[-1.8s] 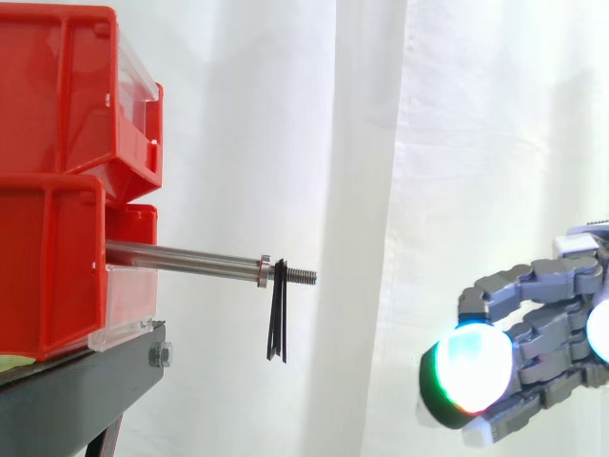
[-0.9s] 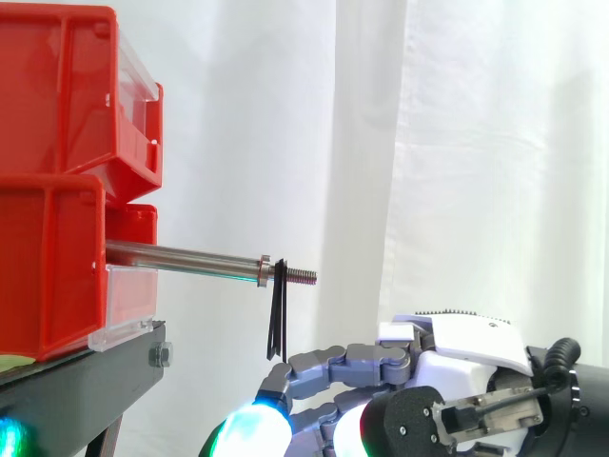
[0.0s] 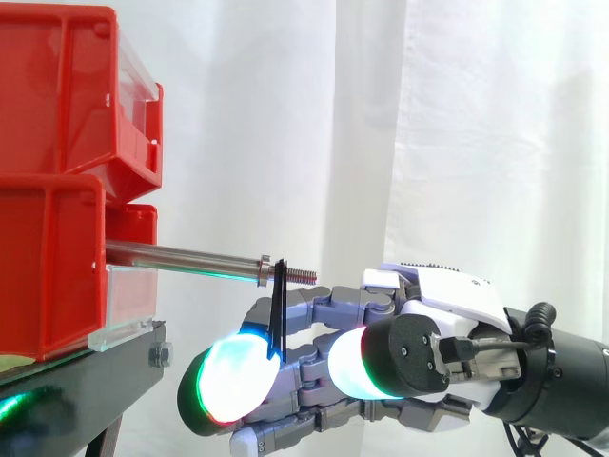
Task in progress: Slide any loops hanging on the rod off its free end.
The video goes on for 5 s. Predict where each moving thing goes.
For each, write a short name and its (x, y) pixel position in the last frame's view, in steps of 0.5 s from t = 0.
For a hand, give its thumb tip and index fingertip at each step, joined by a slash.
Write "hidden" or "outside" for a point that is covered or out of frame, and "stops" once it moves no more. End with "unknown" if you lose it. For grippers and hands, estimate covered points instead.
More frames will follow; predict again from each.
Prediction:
black rectangular loop: (277, 310) (277, 310) (279, 310) (286, 309) (292, 309) (297, 308) (329, 317) (398, 345) (458, 348) (471, 363) (466, 370)
black rectangular loop: (275, 310) (275, 310) (277, 310) (285, 310) (290, 310) (295, 309) (328, 318) (397, 347) (457, 351) (474, 363) (477, 370)
black rectangular loop: (284, 311) (284, 311) (285, 311) (293, 309) (302, 307) (308, 305) (338, 314) (407, 340) (466, 344) (477, 357) (473, 363)
robot hand with glowing fingertips: (333, 363)/(236, 388) (328, 346)/(233, 373) (322, 335)/(242, 360) (318, 331)/(267, 353) (312, 333)/(287, 350) (312, 331)/(300, 345) (349, 336)/(334, 352) (416, 367)/(400, 382) (482, 366)/(465, 382) (502, 358)/(487, 375) (510, 355)/(495, 370)

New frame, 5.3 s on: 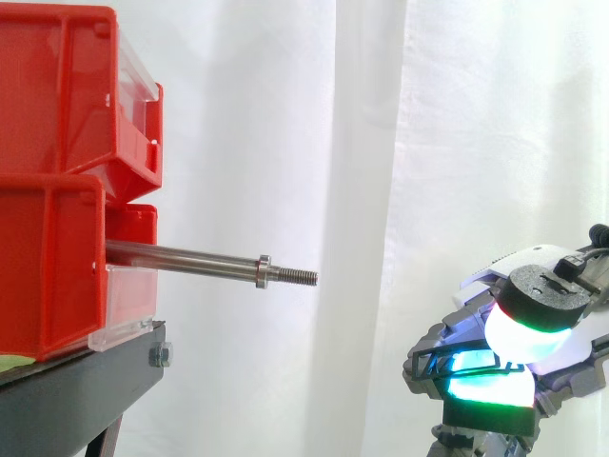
black rectangular loop: (455, 364) (449, 377) (444, 387) (426, 408) hidden hidden hidden hidden hidden hidden hidden
black rectangular loop: (474, 366) (475, 374) (477, 373) (479, 368) (480, 365) (483, 368) (487, 366) (491, 369) (493, 369) (496, 368) (500, 369)
robot hand with glowing fingertips: (514, 358)/(495, 368) (501, 350)/(496, 368) (506, 356)/(498, 370) (517, 364)/(499, 370) (512, 364)/(501, 370) (507, 356)/(502, 369) (513, 360)/(504, 369) (517, 358)/(506, 369) (506, 356)/(507, 369) (506, 357)/(508, 369) (527, 368)/(509, 370)

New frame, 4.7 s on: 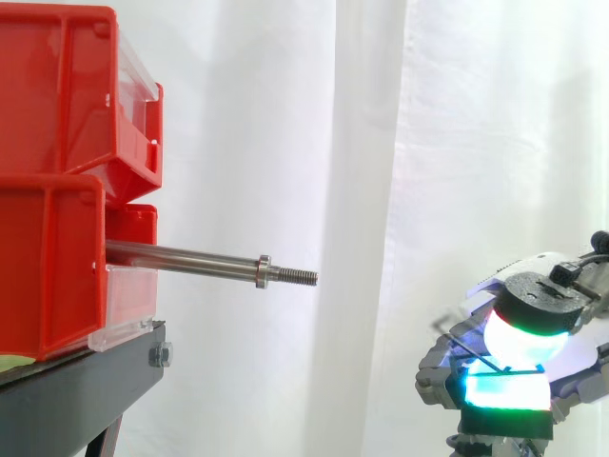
black rectangular loop: (498, 368) (501, 371) (501, 371) (501, 373) (508, 376) (512, 354) (516, 355) (517, 358) (518, 360) (521, 349) (540, 319)
black rectangular loop: (473, 345) (467, 367) (467, 375) (467, 380) (474, 385) (479, 365) (483, 366) (483, 367) (482, 369) (486, 363) (504, 329)
robot hand with glowing fingertips: (515, 363)/(509, 370) (535, 371)/(508, 370) (537, 374)/(507, 370) (534, 374)/(507, 372) (540, 377)/(513, 376) (545, 355)/(517, 353) (549, 354)/(521, 353) (540, 345)/(521, 355) (529, 335)/(521, 356) (519, 323)/(525, 351) (539, 296)/(542, 320)

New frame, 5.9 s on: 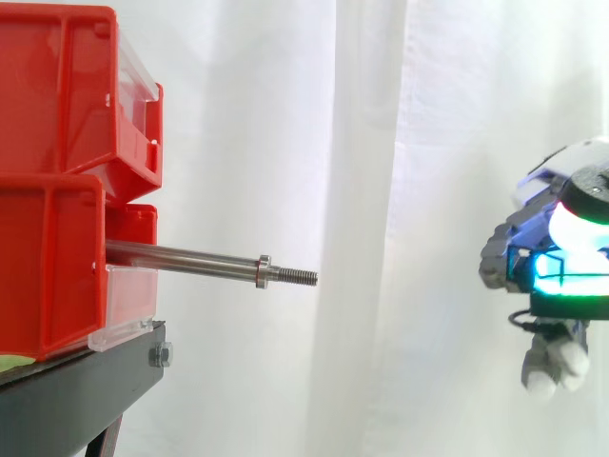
black rectangular loop: (575, 266) (603, 271) (598, 280) (589, 271) (573, 259) (551, 239) (547, 233) (525, 204) (511, 185) (508, 181) (505, 177)
black rectangular loop: (536, 268) (570, 291) hidden hidden hidden hidden hidden hidden hidden hidden hidden
robot hand with glowing fingertips: (575, 248)/(574, 264) (606, 261)/(585, 275) (599, 272)/(581, 284) (590, 268)/(575, 280) (576, 256)/(563, 269) (559, 228)/(542, 244) (554, 222)/(538, 238) (533, 196)/(516, 209) (519, 178)/(501, 190) (517, 174)/(499, 186) (514, 170)/(496, 182)

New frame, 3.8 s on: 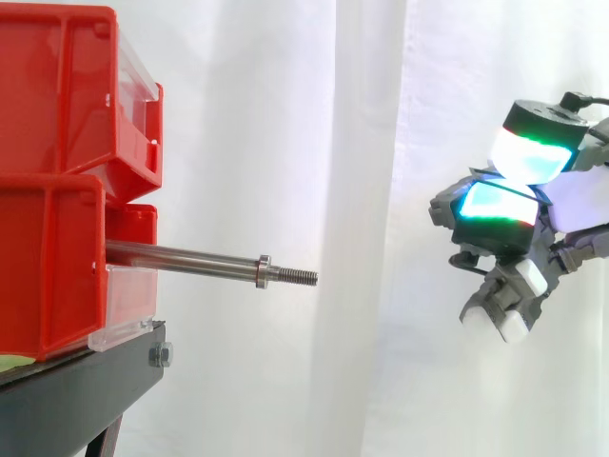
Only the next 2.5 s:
black rectangular loop: (512, 187) (509, 183) (506, 178) stops
robot hand with glowing fingertips: (521, 180)/(502, 191) (518, 176)/(500, 187) (515, 172)/(497, 183) stops

